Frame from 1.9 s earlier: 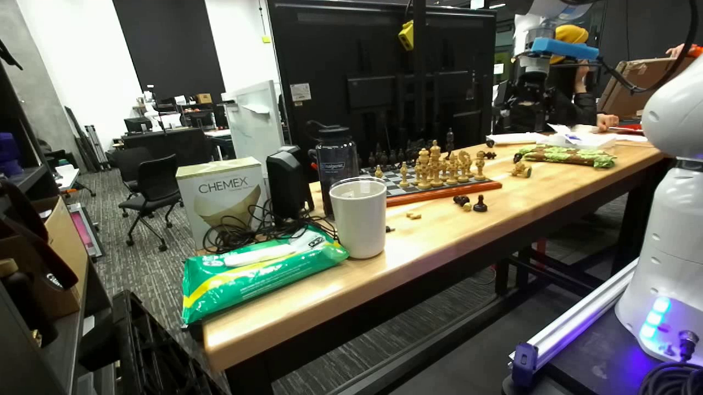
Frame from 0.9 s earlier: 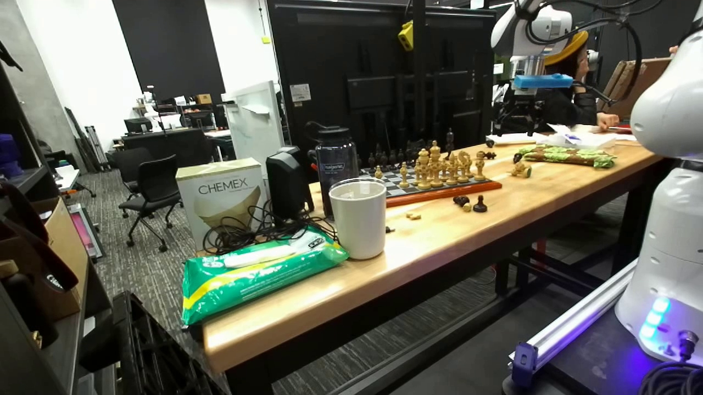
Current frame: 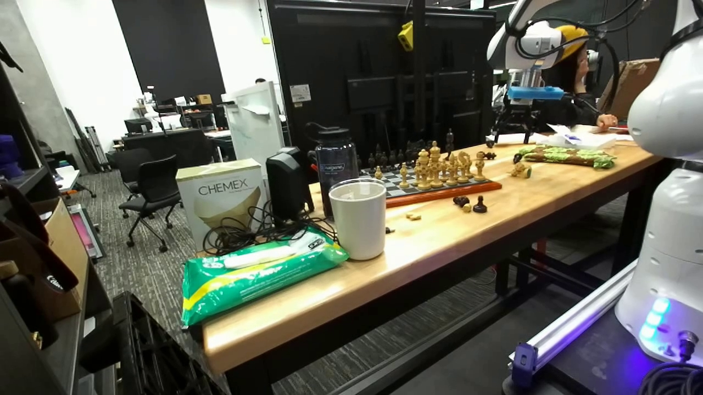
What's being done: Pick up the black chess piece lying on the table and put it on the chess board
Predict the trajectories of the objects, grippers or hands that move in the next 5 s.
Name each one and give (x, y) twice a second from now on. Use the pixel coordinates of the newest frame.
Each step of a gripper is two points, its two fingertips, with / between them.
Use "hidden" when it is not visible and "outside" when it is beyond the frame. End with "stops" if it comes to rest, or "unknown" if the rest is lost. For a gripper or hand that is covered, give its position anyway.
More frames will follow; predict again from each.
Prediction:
black chess piece: (517, 158) (517, 158) (517, 158) (517, 158) (517, 158) (509, 153) (498, 146) (496, 141) (496, 140) (493, 147) (491, 155)
gripper: (524, 144)/(497, 144) (525, 153)/(498, 152) (529, 156)/(502, 154) (525, 160)/(506, 159) (520, 162)/(513, 161) (514, 158)/(506, 157) (502, 151)/(495, 151) (503, 146)/(497, 147) (502, 146)/(496, 147) (496, 151)/(489, 151) (496, 160)/(489, 160)

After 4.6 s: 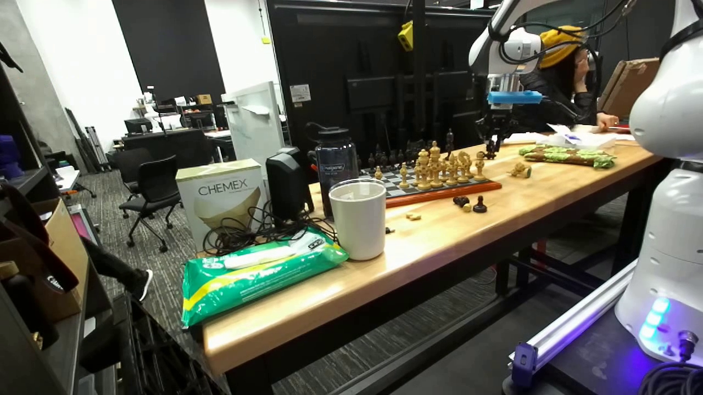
black chess piece: (492, 148) (491, 157) (488, 160) (487, 160) (487, 160) (487, 160) (487, 160) (487, 160) (486, 160) (484, 160) (480, 160)
gripper: (496, 152)/(489, 152) (495, 162)/(488, 161) (490, 165)/(483, 165) (495, 162)/(478, 161) (501, 156)/(475, 154) (502, 156)/(476, 154) (499, 159)/(474, 158) (498, 161)/(473, 161) (496, 163)/(474, 163) (487, 165)/(480, 165) (482, 164)/(476, 164)

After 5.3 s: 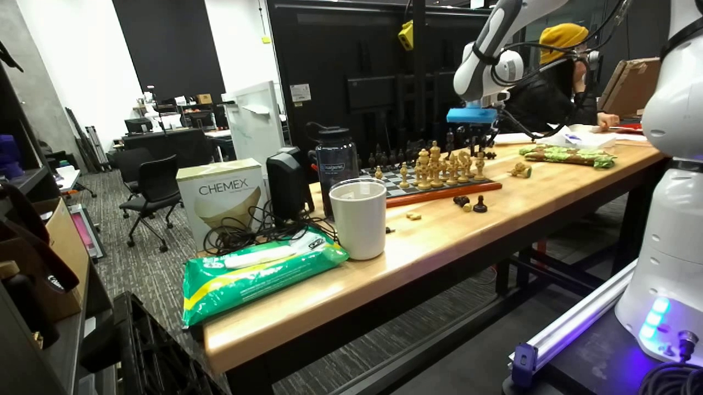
gripper: (480, 157)/(474, 157) (484, 139)/(478, 136) (483, 140)/(477, 136) (477, 150)/(472, 147) (476, 156)/(471, 153) (478, 159)/(473, 157) (481, 160)/(471, 155) (485, 153)/(463, 143) (485, 139)/(459, 133) (478, 143)/(451, 144) (481, 143)/(457, 152)

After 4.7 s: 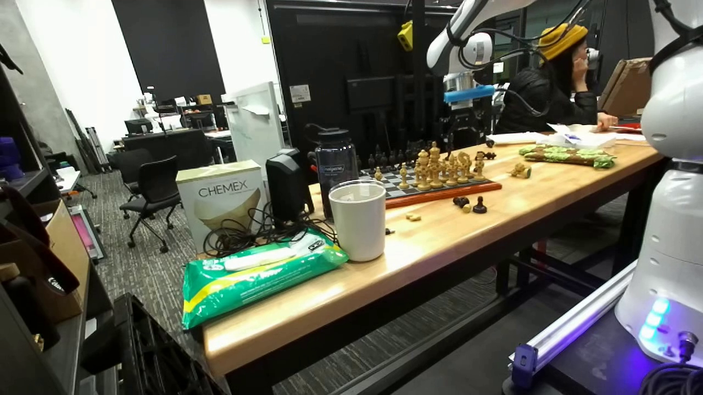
black chess piece: (475, 160) (475, 160) (475, 160) (475, 160) (475, 160) (475, 160) (475, 160) (475, 159) (469, 154) (461, 148) (444, 145)
gripper: (478, 145)/(451, 149) (481, 139)/(458, 149) (480, 134)/(458, 143) (481, 135)/(460, 144) (483, 136)/(461, 145) (484, 144)/(463, 151) (486, 151)/(466, 157) (482, 157)/(472, 159) (477, 156)/(472, 157) (465, 147)/(460, 149) (448, 143)/(443, 144)

